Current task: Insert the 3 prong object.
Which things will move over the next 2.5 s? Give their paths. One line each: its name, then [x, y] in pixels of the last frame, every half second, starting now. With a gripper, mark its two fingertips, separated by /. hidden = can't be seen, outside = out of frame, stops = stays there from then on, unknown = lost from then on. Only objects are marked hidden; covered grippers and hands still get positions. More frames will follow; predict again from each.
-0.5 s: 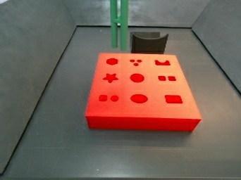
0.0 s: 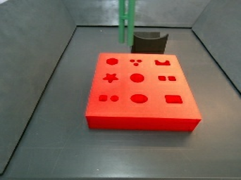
green three-prong peg: [127, 6] [130, 12] [134, 18] [137, 24] [142, 31] [139, 33]
robot gripper: outside outside outside [130, 7]/[147, 12] [136, 16]/[153, 21] [131, 18]/[149, 23]

